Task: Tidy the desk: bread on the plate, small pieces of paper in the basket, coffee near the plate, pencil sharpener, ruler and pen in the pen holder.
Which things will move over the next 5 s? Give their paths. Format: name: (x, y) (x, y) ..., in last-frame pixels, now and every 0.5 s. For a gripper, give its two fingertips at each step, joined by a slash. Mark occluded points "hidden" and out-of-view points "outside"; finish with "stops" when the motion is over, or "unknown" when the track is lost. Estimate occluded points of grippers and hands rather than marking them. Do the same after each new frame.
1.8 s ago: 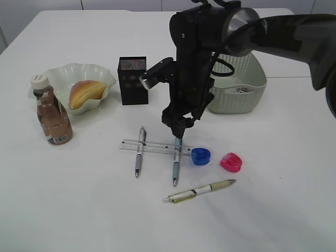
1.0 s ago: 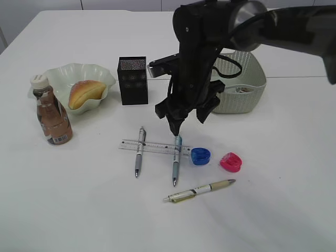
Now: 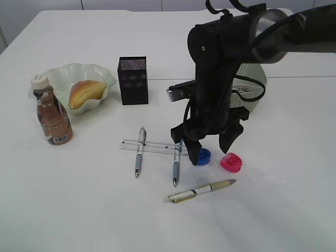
robot's right gripper: (194, 162)/(220, 152) (193, 162)/(218, 152) (190, 152)/(213, 141) (191, 157)/(214, 146) (192, 157)/(215, 145) (194, 159)/(212, 143) (199, 161)/(207, 141) (205, 160)/(208, 139) (205, 161)/(203, 141) (207, 162)/(202, 142) (201, 164)/(195, 145)

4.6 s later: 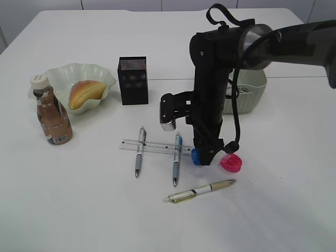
robot's right gripper: (204, 163)/(199, 144) (202, 163)/(196, 144) (202, 163)/(196, 144) (202, 165)/(195, 146) (203, 169)/(196, 150) (203, 169)/(197, 150) (203, 169)/(197, 150) (203, 171)/(197, 153) (202, 171)/(196, 152) (200, 165)/(196, 154) (203, 164)/(199, 153)

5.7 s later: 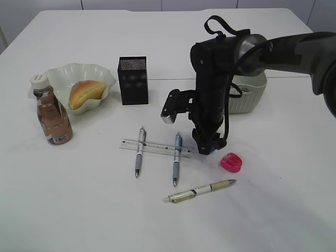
blue pencil sharpener: (208, 145) (196, 106) (178, 81) (160, 57) (151, 37) hidden hidden hidden hidden hidden (136, 46)
robot's right gripper: (203, 151)/(204, 141) (188, 111)/(198, 104) (145, 84)/(158, 84) (149, 57)/(161, 55) (142, 31)/(154, 30) (140, 42)/(152, 40) (140, 49)/(151, 47) (148, 56)/(158, 53) (138, 39)/(149, 37) (129, 36)/(140, 33) (129, 52)/(139, 48)

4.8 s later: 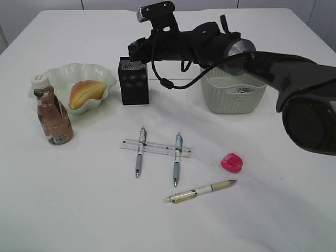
robot's right gripper: (130, 50)/(140, 46) (129, 50)/(138, 46) (128, 50)/(139, 46) (128, 50)/(138, 46) (125, 52)/(141, 46) (124, 49)/(141, 45) (132, 43)/(147, 42) (150, 50)/(162, 55) (188, 54)/(206, 57) (216, 60)/(234, 60) (251, 103)/(274, 105)

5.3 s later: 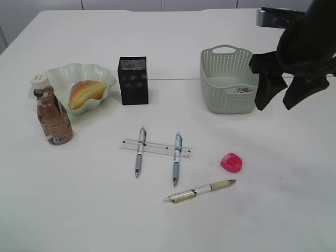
pink pencil sharpener: (231, 162) (231, 162) (231, 162) (231, 162) (231, 162) (231, 162) (231, 162) (231, 162) (231, 162) (232, 163) (228, 151)
robot's right gripper: (259, 105)/(282, 105) (227, 119)/(246, 114) (220, 133)/(232, 122) (231, 158)/(243, 146) (227, 161)/(240, 149) (226, 159)/(238, 148) (226, 165)/(237, 153) (224, 167)/(235, 155) (225, 170)/(235, 158) (226, 171)/(237, 160) (227, 168)/(234, 160)

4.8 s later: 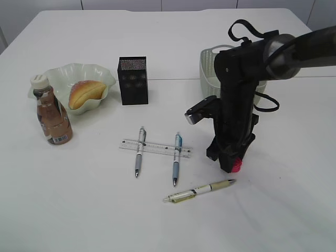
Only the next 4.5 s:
pink pencil sharpener: (232, 163) (221, 133) (209, 91) hidden hidden (160, 27) (150, 25) (145, 33) (140, 40) (136, 40)
robot's right gripper: (227, 169)/(235, 161) (215, 139)/(223, 132) (202, 93)/(211, 86) (175, 48)/(185, 42) (160, 28)/(170, 24) (154, 30)/(165, 28) (141, 34)/(151, 32) (134, 36)/(144, 33) (132, 45)/(142, 43) (127, 45)/(136, 43)

